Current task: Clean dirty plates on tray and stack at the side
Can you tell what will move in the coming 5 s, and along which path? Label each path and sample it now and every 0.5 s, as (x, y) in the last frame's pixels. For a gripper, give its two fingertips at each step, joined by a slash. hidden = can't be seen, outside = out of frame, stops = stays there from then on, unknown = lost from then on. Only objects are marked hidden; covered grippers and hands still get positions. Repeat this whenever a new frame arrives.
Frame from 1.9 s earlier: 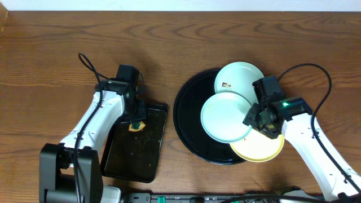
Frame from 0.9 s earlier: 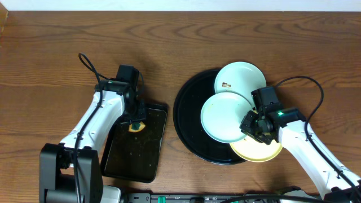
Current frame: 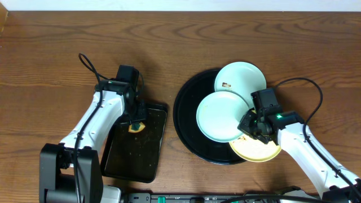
clean mint plate: (222, 117) (223, 111) (232, 92) (252, 89) (292, 102) (324, 114) stops
robot's right gripper: (245, 128)/(245, 128) (247, 118)/(247, 118) (260, 97)/(260, 97) (281, 93)/(281, 93) (327, 99)/(327, 99) outside (334, 102)/(339, 109) (268, 86)/(291, 101) (264, 116)/(284, 130) (277, 132)/(298, 151) (267, 143)/(286, 162)

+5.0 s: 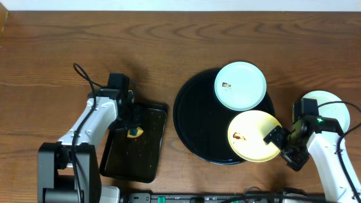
yellow plate: (256, 136) (256, 136) (232, 134) stops
robot's right gripper: (267, 143)/(286, 162) (266, 129)/(286, 150) (257, 118)/(270, 136) (258, 121)/(278, 140) (247, 118)/(270, 130) (236, 126)/(254, 132) (236, 130)/(256, 135) (243, 117)/(265, 123) (242, 127)/(262, 133) (243, 127)/(260, 132) (244, 125)/(257, 129)

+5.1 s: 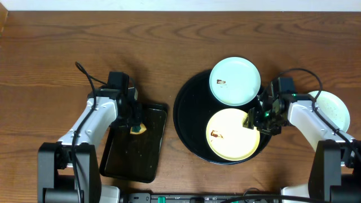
stained mint plate: (235, 81) (237, 70) (236, 74) (236, 77) (236, 77) (237, 78) (237, 78) (237, 78) (238, 78) stops
yellow plate: (233, 134) (225, 126) (225, 125) (224, 125) (224, 126) stops
yellow and green sponge: (138, 129) (138, 129) (133, 133) (138, 135) (165, 132) (191, 129) (213, 128) (231, 129) (217, 127) (206, 124) (206, 118)
robot's left gripper: (136, 122)/(139, 122) (136, 123)/(138, 123) (131, 128)/(132, 128) (137, 130)/(138, 129) (151, 124)/(153, 124) (192, 122)/(193, 122) (221, 122)/(222, 122) (233, 130)/(234, 130) (225, 138)/(225, 138) (205, 125)/(206, 125) (205, 118)/(206, 118)
robot's right gripper: (244, 125)/(257, 129) (247, 130)/(247, 130) (247, 131)/(247, 131) (247, 131)/(247, 131) (246, 131)/(246, 131) (246, 134)/(246, 134) stops

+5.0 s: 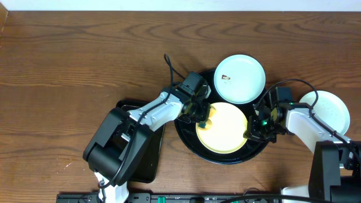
stained mint plate: (240, 79) (240, 79) (240, 79) (240, 79) (240, 79) (240, 79) (238, 79) (233, 78) (236, 79) (234, 78) (221, 74)
yellow plate: (222, 128) (222, 129) (222, 130) (222, 130) (222, 130) (222, 130) (219, 129) (210, 124) (195, 114) (196, 116) (187, 114)
yellow and green sponge: (206, 118) (215, 121) (224, 125) (231, 128) (229, 128) (210, 116) (201, 120) (193, 115) (183, 105) (185, 107) (162, 95)
round black tray: (224, 116) (224, 116) (224, 116) (224, 116) (224, 116) (224, 116) (222, 115) (217, 113) (217, 112) (216, 112) (206, 109)
robot's left gripper: (205, 118)/(206, 118) (206, 111)/(207, 111) (221, 119)/(222, 120) (233, 129)/(234, 129) (232, 129)/(233, 129) (210, 116)/(211, 116) (199, 120)/(200, 120) (192, 116)/(193, 116) (179, 104)/(180, 104) (178, 105)/(179, 105) (157, 90)/(158, 91)
robot's right gripper: (245, 136)/(245, 136) (245, 137)/(245, 137) (245, 137)/(245, 137) (245, 137)/(245, 137) (245, 137)/(245, 137) (245, 137)/(245, 137) (243, 137)/(243, 137) (240, 135)/(240, 135) (245, 139)/(245, 139) (232, 129)/(250, 137) (223, 124)/(241, 131)

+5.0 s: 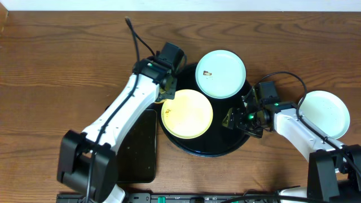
stained mint plate: (221, 74) (226, 78) (230, 81) (230, 81) (230, 81) (230, 81) (230, 81) (230, 81) (230, 81) (230, 81) hidden
yellow plate: (187, 114) (191, 117) (194, 118) (190, 115) (186, 111) (188, 113) (217, 108) (240, 104) (248, 96) (255, 83) (254, 84)
yellow and green sponge: (162, 95) (161, 96) (158, 97) (153, 97) (147, 98) (144, 99) (144, 99) (142, 103) (147, 118) (149, 120) (149, 120)
round black tray: (206, 109) (211, 111) (215, 113) stops
robot's left gripper: (157, 90)/(158, 91) (155, 90)/(157, 90) (153, 91)/(154, 91) (144, 90)/(145, 90) (141, 91)/(142, 91) (141, 92)/(142, 92) (142, 92)/(143, 93) (137, 97)/(138, 97) (145, 115)/(146, 115) (148, 114)/(149, 114) (149, 114)/(150, 114)
robot's right gripper: (223, 124)/(241, 131) (234, 128)/(252, 138) (234, 110)/(255, 121) (206, 105)/(226, 111) (206, 112)/(214, 115) (210, 118)/(210, 118) (242, 101)/(242, 101) (266, 102)/(266, 102) (270, 85)/(270, 85) (269, 74)/(269, 74) (266, 66)/(266, 66)

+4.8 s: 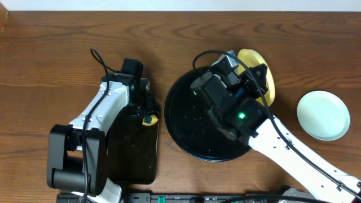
yellow plate: (256, 78) (253, 92) (273, 92) (285, 96) (291, 97) (290, 96) (290, 97) (290, 98) (295, 101) (321, 113) (330, 118)
robot's right gripper: (264, 67)/(264, 67) (262, 82)/(262, 82) (308, 95)/(308, 95) (345, 111)/(345, 111) (312, 114)/(325, 127) (310, 113)/(319, 122) (307, 109)/(317, 120) (306, 116)/(306, 116) (315, 120)/(315, 120) (342, 129)/(342, 129) (355, 141)/(355, 141)

